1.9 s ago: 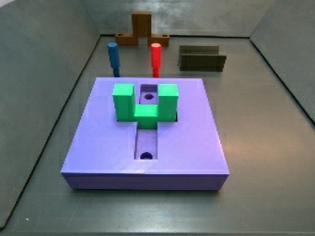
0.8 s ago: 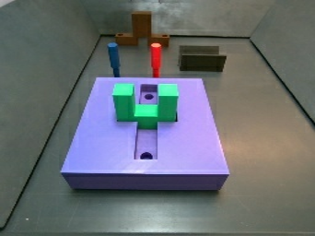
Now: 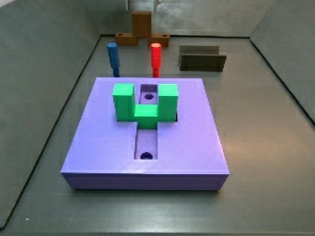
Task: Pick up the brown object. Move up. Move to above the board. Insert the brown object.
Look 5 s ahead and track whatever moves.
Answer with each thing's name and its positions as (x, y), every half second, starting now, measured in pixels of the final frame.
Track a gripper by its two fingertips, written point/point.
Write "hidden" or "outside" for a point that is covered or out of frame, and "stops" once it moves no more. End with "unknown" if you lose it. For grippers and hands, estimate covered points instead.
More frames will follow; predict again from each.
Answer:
brown T-shaped block: (142, 30) (142, 30) (142, 30) (140, 28) (138, 26) (138, 16) (138, 5) hidden hidden hidden hidden
gripper: (154, 11)/(128, 9) (153, 20)/(128, 17) (152, 26)/(127, 23) (144, 23)/(133, 22) (143, 21)/(132, 20) (143, 20)/(131, 19) (142, 4)/(130, 3) outside outside outside outside

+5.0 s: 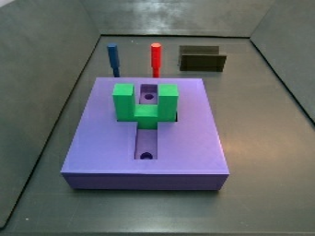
brown T-shaped block: hidden hidden (155, 0) (160, 0) (165, 12) (167, 21) (164, 32) (160, 39) (158, 47) (153, 62) (147, 76)
gripper: outside outside outside outside outside outside outside (154, 6)/outside (163, 3)/outside (151, 30)/(153, 20) (145, 52)/(147, 40)

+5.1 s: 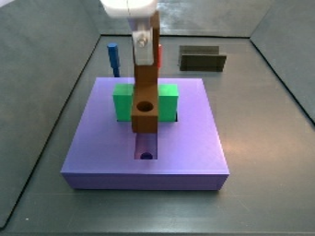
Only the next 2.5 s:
brown T-shaped block: (146, 79) (145, 91) (147, 101) (152, 108) (148, 111) (147, 117)
gripper: (144, 56)/(146, 44) (143, 70)/(144, 57) (145, 82)/(145, 69) (152, 89)/(152, 76) (144, 92)/(145, 78) (146, 97)/(146, 83)

